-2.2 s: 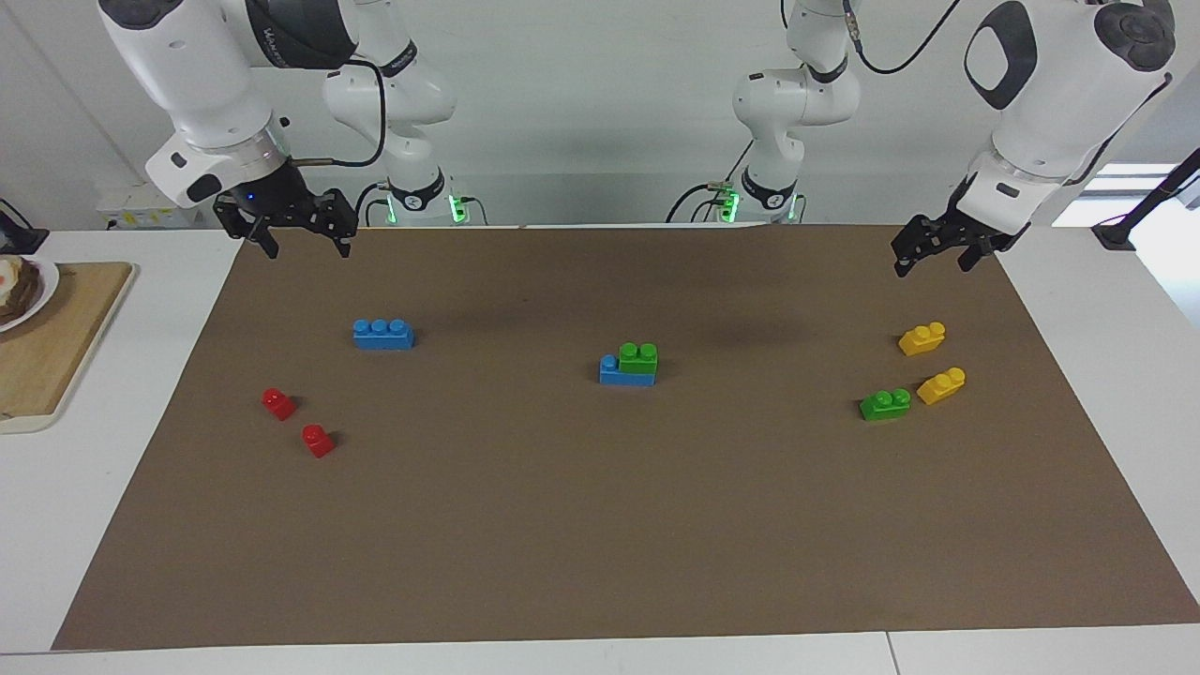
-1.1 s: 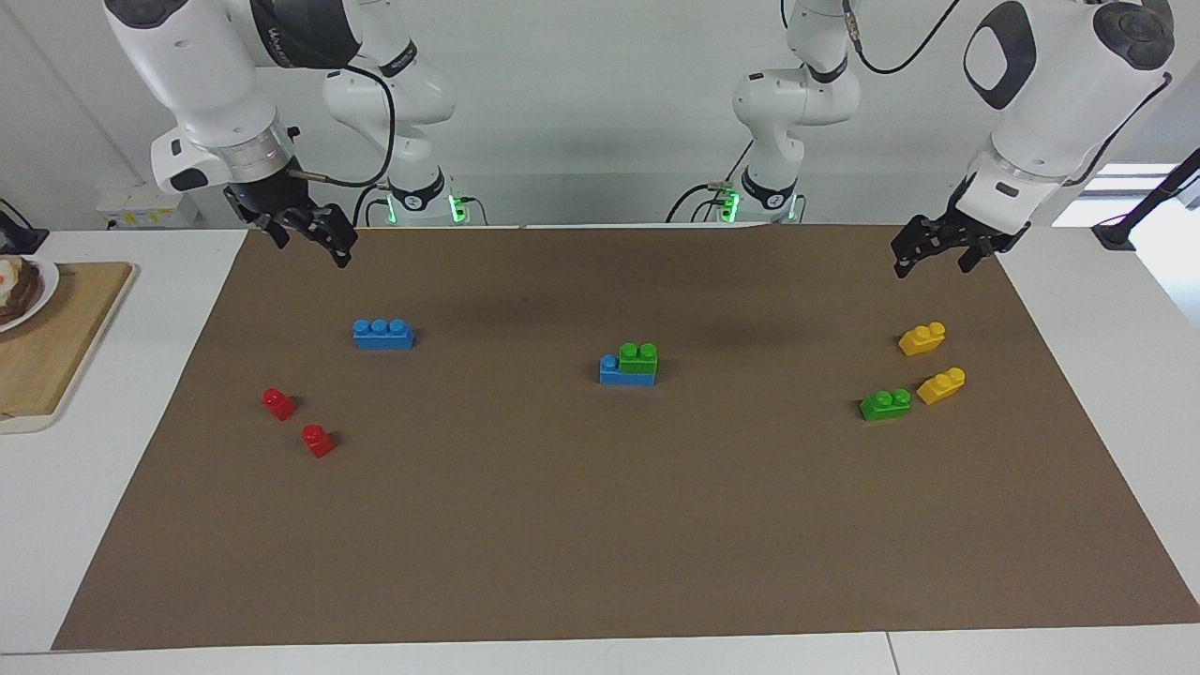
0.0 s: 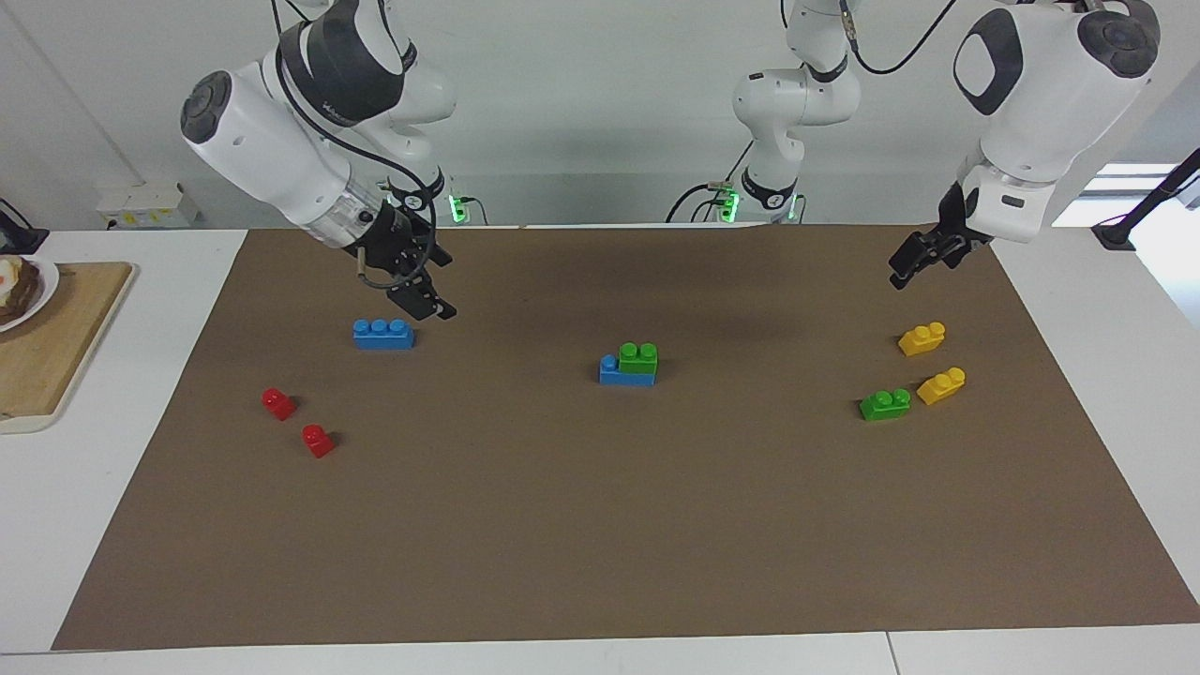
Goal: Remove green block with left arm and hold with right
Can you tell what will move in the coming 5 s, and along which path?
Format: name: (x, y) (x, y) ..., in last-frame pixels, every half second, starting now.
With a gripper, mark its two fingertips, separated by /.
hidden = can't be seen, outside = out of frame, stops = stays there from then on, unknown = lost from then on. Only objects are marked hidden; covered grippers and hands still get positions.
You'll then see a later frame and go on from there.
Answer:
robot's left gripper: (902, 283)/(951, 264) (870, 291)/(901, 256) (849, 305)/(854, 261) (811, 320)/(795, 275) (762, 344)/(745, 298) (721, 362)/(702, 316) (692, 378)/(673, 333) (667, 375)/(652, 330) (660, 378)/(646, 334) (659, 382)/(645, 339) (650, 382)/(637, 340)
robot's right gripper: (443, 264)/(447, 312) (497, 291)/(501, 341) (550, 312)/(555, 359) (572, 325)/(575, 371) (589, 335)/(591, 379) (595, 341)/(599, 384) (602, 351)/(605, 393) (608, 358)/(610, 399) (611, 368)/(611, 400) (619, 376)/(619, 391) (619, 378)/(618, 393)

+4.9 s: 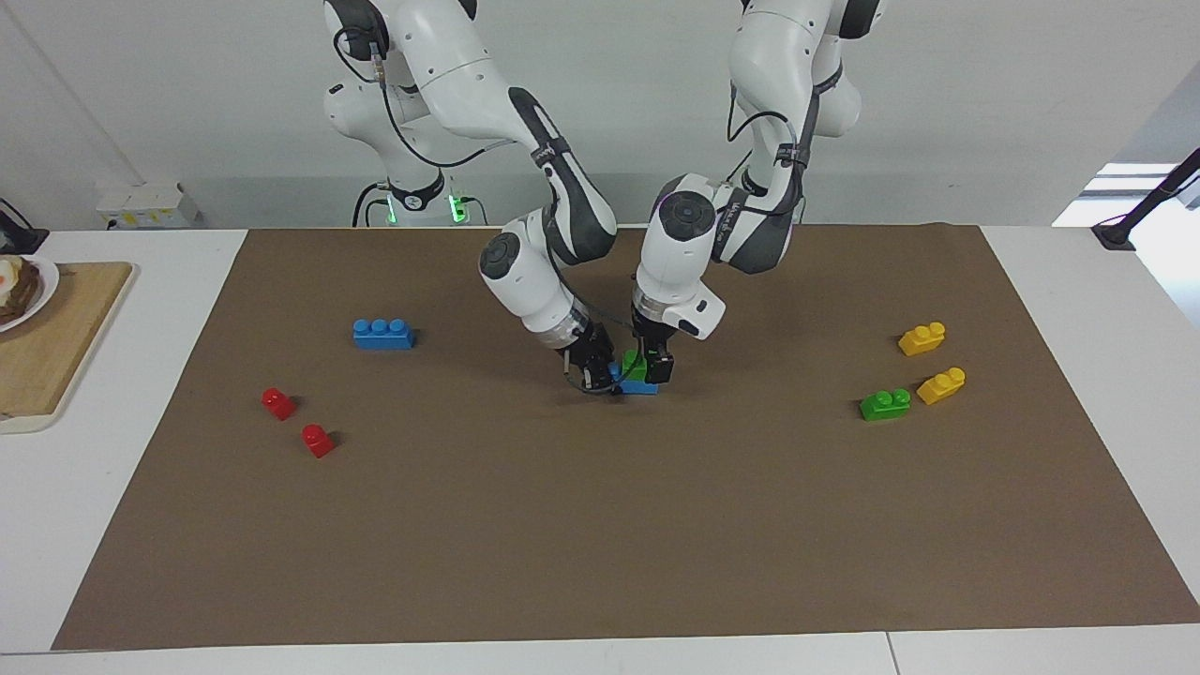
green block: (639, 366) (639, 366) (639, 364) (658, 361) (728, 334) (817, 295) (853, 294) (863, 310) (865, 329) stops
long blue block: (632, 379) (632, 379) (632, 379) (633, 381) (615, 384) (555, 388) (467, 383) (404, 383) stops
robot's left gripper: (650, 381)/(637, 338) (648, 382)/(636, 341) (647, 380)/(642, 363) (667, 379)/(663, 362) (741, 331)/(742, 313) (827, 314)/(837, 300) (848, 305)/(864, 300) (858, 324)/(875, 321) (852, 339)/(869, 336) (847, 340)/(863, 338) (841, 338)/(885, 331)
robot's right gripper: (619, 378)/(618, 393) (619, 378)/(618, 393) (619, 378)/(618, 393) (620, 381)/(620, 396) (617, 382)/(616, 398) (540, 387)/(539, 405) (415, 383)/(414, 401) (393, 382)/(390, 400) (397, 383)/(395, 400) stops

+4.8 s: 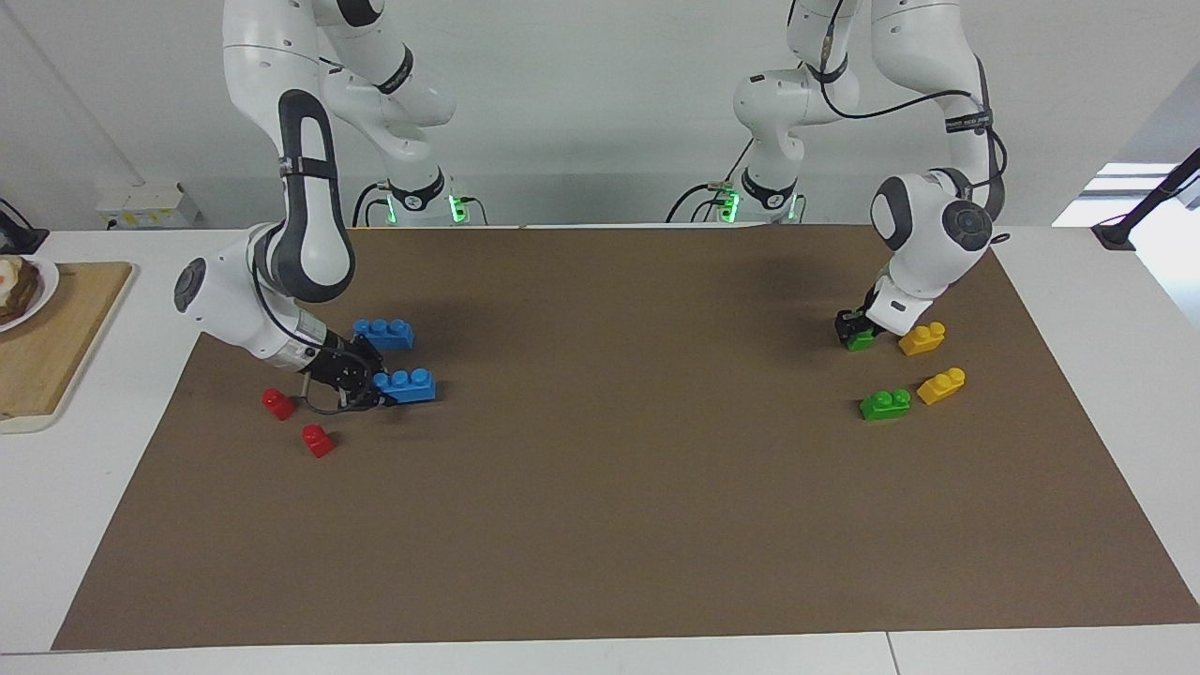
robot's left gripper: (838, 340)/(875, 335) (868, 311)/(915, 304) (896, 276)/(950, 269) (917, 257)/(974, 250) (914, 277)/(974, 272) (906, 285)/(966, 280) (903, 272)/(962, 267) (901, 268)/(960, 263) (902, 270)/(962, 265) (874, 268)/(937, 269) (879, 271)/(943, 272)
robot's right gripper: (396, 389)/(395, 405) (398, 392)/(397, 409) (393, 379)/(391, 419) (380, 358)/(378, 400) (331, 332)/(344, 373) (292, 303)/(338, 321) (264, 258)/(324, 262) (266, 250)/(326, 254) (265, 251)/(325, 255) (255, 251)/(316, 255) (255, 251)/(316, 255)

